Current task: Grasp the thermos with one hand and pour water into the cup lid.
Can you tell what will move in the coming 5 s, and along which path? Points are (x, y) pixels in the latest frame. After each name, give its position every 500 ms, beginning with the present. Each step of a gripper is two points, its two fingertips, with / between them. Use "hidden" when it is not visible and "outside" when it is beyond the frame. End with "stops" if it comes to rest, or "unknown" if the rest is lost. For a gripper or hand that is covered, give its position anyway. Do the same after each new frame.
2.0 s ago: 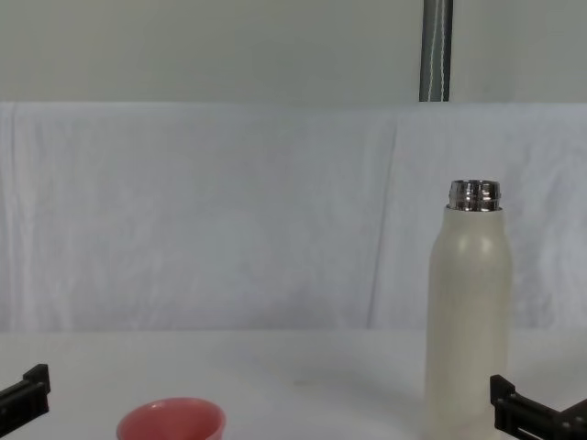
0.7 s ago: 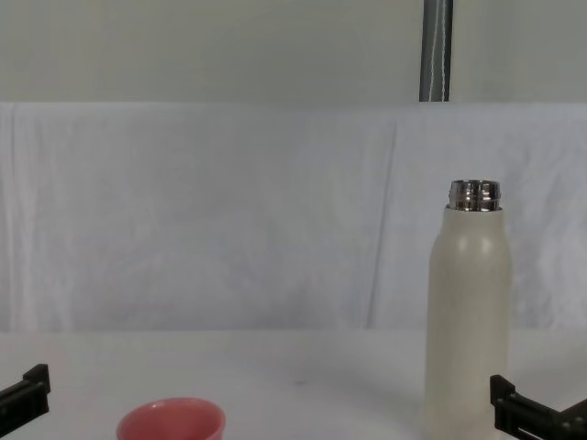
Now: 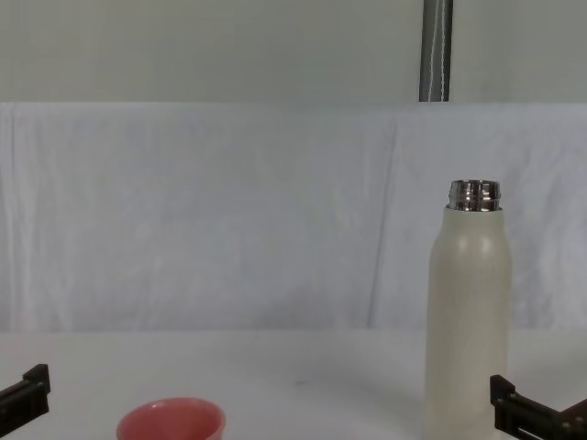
robot's right gripper: (493, 376)/outside (493, 376)/outside (493, 377)/outside (476, 381)/(569, 370) (465, 367)/(549, 361) (433, 327)/(509, 319) (428, 309)/(501, 303) (426, 318)/(499, 311) (431, 334)/(503, 329) (429, 337)/(500, 332) (419, 336)/(489, 332)

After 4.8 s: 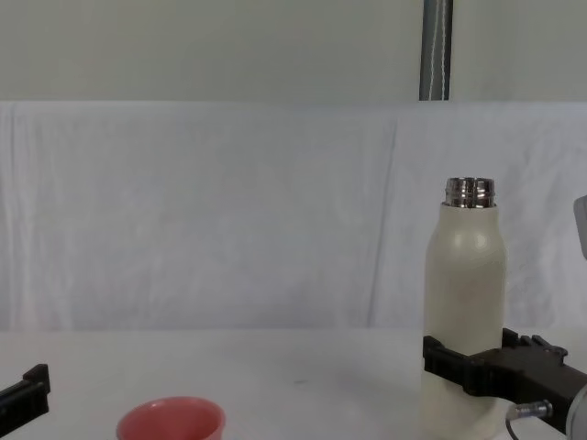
cream thermos with steel neck: (464, 313) (464, 313) (464, 313) (464, 313) (463, 307) (457, 272) (452, 232) (425, 251) (388, 286) (364, 291) (331, 302)
robot's right gripper: (424, 337)/(494, 333) (414, 332)/(483, 328) (417, 333)/(482, 329) (417, 334)/(483, 329) (417, 333)/(483, 328) (412, 288)/(477, 278) (418, 269)/(482, 231) (402, 300)/(459, 238) (392, 347)/(434, 269) (370, 335)/(406, 255) (341, 351)/(370, 265)

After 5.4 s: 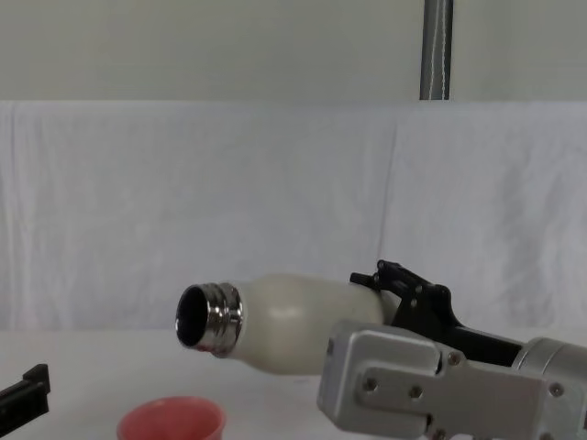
cream thermos with steel neck: (310, 326) (303, 332) (298, 345) (296, 332) (299, 326) (300, 326) (299, 329) (300, 329) (301, 332) stops
robot's right gripper: (332, 367)/(352, 279) (329, 367)/(342, 280) (324, 378)/(332, 294) (324, 362)/(331, 279) (326, 355)/(334, 272) (327, 358)/(334, 274) (325, 361)/(334, 278) (326, 359)/(334, 276) (328, 362)/(335, 277) (327, 365)/(334, 281) (327, 366)/(333, 282)

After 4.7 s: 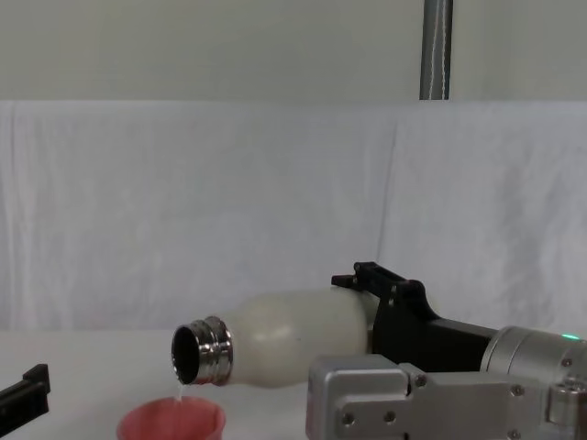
cream thermos with steel neck: (300, 335) (299, 336) (297, 335) (295, 335) (294, 338) (295, 339) (296, 330) (298, 308) (311, 281) (365, 235) (419, 231)
robot's right gripper: (327, 366)/(333, 281) (326, 366)/(332, 282) (323, 364)/(329, 280) (322, 365)/(328, 281) (322, 368)/(328, 284) (323, 369)/(330, 284) (323, 367)/(330, 283) (318, 355)/(327, 270) (314, 325)/(344, 244) (337, 279)/(392, 222) (398, 253)/(465, 224)

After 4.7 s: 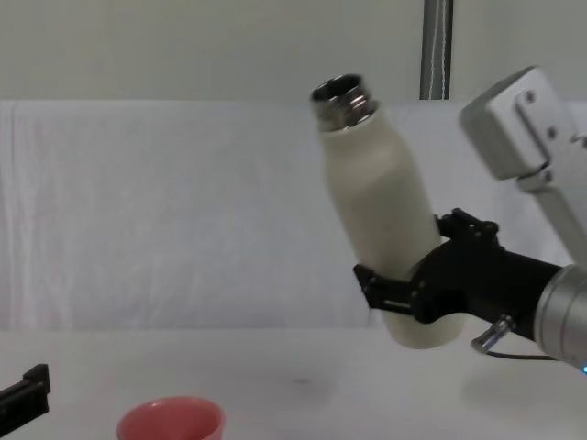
cream thermos with steel neck: (387, 216) (441, 240) (494, 264) (509, 292) (499, 302) (496, 318) (493, 314) (490, 310) (488, 312) stops
robot's right gripper: (359, 263)/(420, 218) (427, 253)/(497, 234) (460, 285)/(533, 277) (456, 315)/(528, 312) (443, 321)/(512, 317) (447, 341)/(515, 336) (450, 338)/(518, 333) (441, 332)/(508, 327) (439, 336)/(505, 331) stops

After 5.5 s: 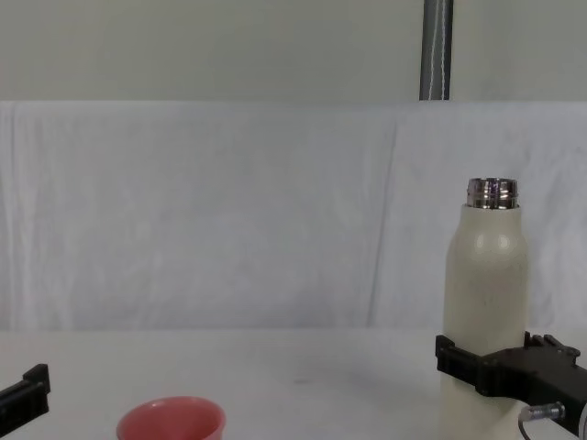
robot's right gripper: (438, 337)/(508, 332) (443, 340)/(513, 337) (457, 361)/(529, 357) (474, 374)/(549, 370) (488, 369)/(567, 366) (477, 381)/(556, 366) (465, 382)/(543, 363) (460, 384)/(537, 366) stops

